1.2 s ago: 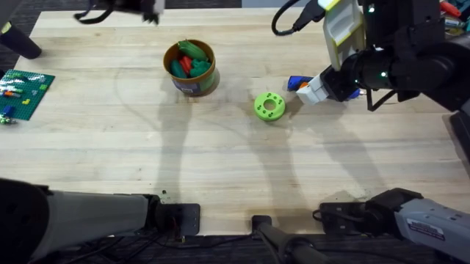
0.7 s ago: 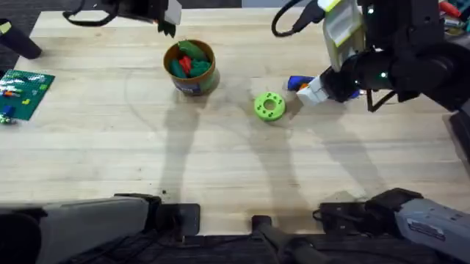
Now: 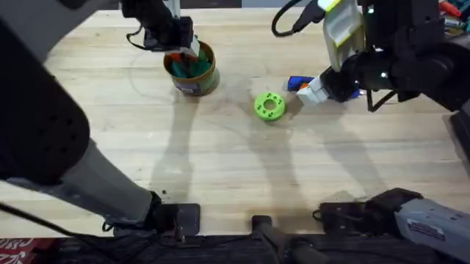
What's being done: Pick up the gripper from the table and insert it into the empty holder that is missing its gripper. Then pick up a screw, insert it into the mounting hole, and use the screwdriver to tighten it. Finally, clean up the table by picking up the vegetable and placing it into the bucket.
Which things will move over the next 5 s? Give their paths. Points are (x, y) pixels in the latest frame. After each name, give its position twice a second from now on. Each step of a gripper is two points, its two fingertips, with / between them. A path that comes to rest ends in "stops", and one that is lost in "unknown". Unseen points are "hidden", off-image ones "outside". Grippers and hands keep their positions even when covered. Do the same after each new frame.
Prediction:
left gripper: (182, 62)/(192, 60) (176, 60)/(198, 59) (153, 53)/(197, 53) (134, 46)/(185, 44) (128, 41)/(182, 40) (122, 37)/(179, 36) (119, 39)/(177, 38) (118, 46)/(176, 45) (118, 53)/(175, 52) (120, 59)/(174, 59) (123, 66)/(173, 67)
right gripper: (300, 88)/(334, 76) (300, 88)/(334, 76) (300, 88)/(334, 76) (306, 82)/(342, 70) (321, 66)/(362, 56) (335, 51)/(383, 43) (342, 48)/(391, 41) (344, 52)/(391, 47) (346, 57)/(391, 52) (347, 65)/(390, 61) (348, 73)/(389, 69)

